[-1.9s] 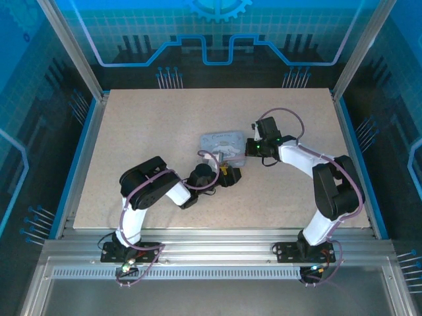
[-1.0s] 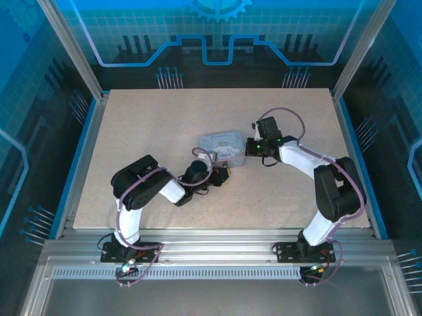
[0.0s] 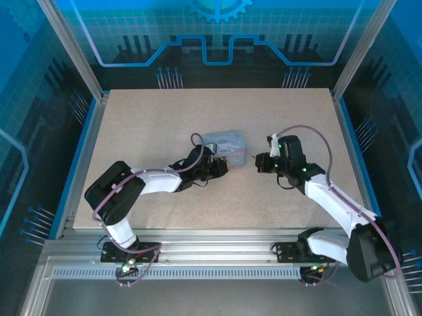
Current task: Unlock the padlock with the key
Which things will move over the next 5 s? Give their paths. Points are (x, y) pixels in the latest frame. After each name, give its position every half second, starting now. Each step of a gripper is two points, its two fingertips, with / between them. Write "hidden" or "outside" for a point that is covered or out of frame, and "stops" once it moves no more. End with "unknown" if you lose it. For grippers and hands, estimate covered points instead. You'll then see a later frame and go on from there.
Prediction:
small metal key: (255, 157) (252, 159) (250, 161) (249, 164) (249, 167) (247, 168) (241, 167) (236, 165) stops
robot's left gripper: (225, 168)/(226, 167) (225, 167)/(226, 167) (225, 166)/(226, 166) (225, 164)/(226, 163) (225, 162)/(226, 161) (226, 161)/(226, 160) (227, 158)/(228, 158) stops
robot's right gripper: (256, 159)/(257, 159) (255, 164)/(255, 164) (252, 162)/(252, 162) (254, 155)/(254, 155) (254, 163)/(254, 163) (244, 171)/(244, 171) (237, 172)/(238, 172) (235, 167)/(235, 167) stops

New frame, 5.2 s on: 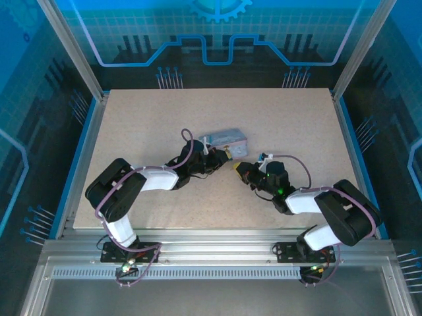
small metal key: (235, 164) (235, 164) (234, 163) (234, 163) (234, 163) (233, 161) (231, 160) (230, 158) stops
robot's right gripper: (235, 166)/(235, 166) (235, 165)/(235, 166) (235, 166)/(235, 166) (235, 166)/(235, 166) (234, 165)/(234, 165) (234, 163)/(234, 163) (231, 162)/(232, 162) (229, 160)/(229, 161) stops

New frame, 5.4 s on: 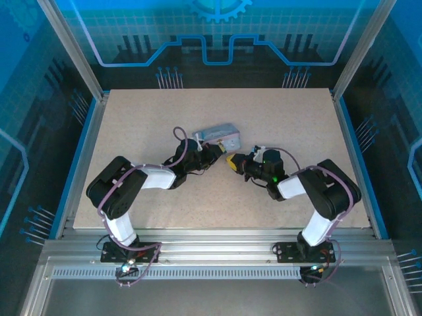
light blue tin box: (218, 140) (216, 139) (217, 140) (216, 139) (219, 140) (223, 146) stops
small blue padlock: (225, 153) (224, 152) (224, 152) (224, 152) (225, 155) (227, 165) (227, 166) (226, 165) (224, 164) stops
small metal key: (228, 157) (226, 156) (226, 155) (226, 155) (227, 159) (228, 170) (229, 171) (228, 171) hidden hidden hidden
robot's left gripper: (223, 152)/(224, 151) (221, 151)/(222, 150) (222, 151)/(223, 150) (222, 151)/(222, 150) (223, 155)/(224, 154) (225, 163)/(226, 162) stops
robot's right gripper: (228, 159)/(228, 159) (225, 158)/(225, 158) (225, 156)/(225, 156) (224, 156)/(224, 156) (225, 158)/(226, 161) (238, 169)/(241, 172) (240, 173)/(245, 174) (227, 173)/(236, 172) stops

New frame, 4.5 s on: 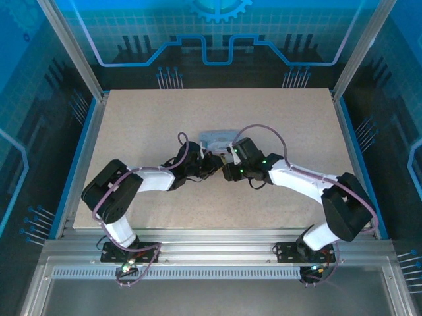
robot's left gripper: (223, 164)/(224, 164) (224, 163)/(224, 163) (223, 162)/(224, 162) (222, 162)/(223, 161) (219, 167)/(221, 165) (212, 172)/(217, 167) (202, 166)/(209, 160) (195, 157)/(204, 150) (199, 155)/(209, 148) (200, 151)/(210, 144) (201, 151)/(210, 144)
robot's right gripper: (226, 172)/(233, 170) (226, 172)/(234, 169) (224, 170)/(230, 168) (225, 169)/(225, 169) (223, 173)/(223, 173) (225, 178)/(225, 178) (228, 179)/(228, 179) (231, 178)/(232, 178) stops

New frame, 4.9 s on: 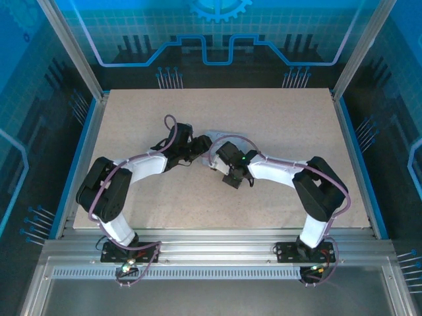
robot's left gripper: (200, 151)/(210, 144) (200, 150)/(210, 143) (201, 150)/(210, 144) (194, 149)/(204, 141) (185, 159)/(197, 151) (182, 167)/(193, 160) (181, 169)/(193, 162) (181, 170)/(193, 162) (165, 159)/(185, 152) (132, 158)/(156, 153) (135, 150)/(157, 148)
robot's right gripper: (231, 176)/(232, 175) (230, 174)/(230, 174) (226, 170)/(226, 169) (223, 171)/(223, 171) (237, 161)/(237, 161) (276, 160)/(277, 160) (277, 167)/(277, 167) (272, 161)/(280, 162) (273, 145)/(297, 148) (282, 147)/(306, 148) (277, 148)/(300, 147)

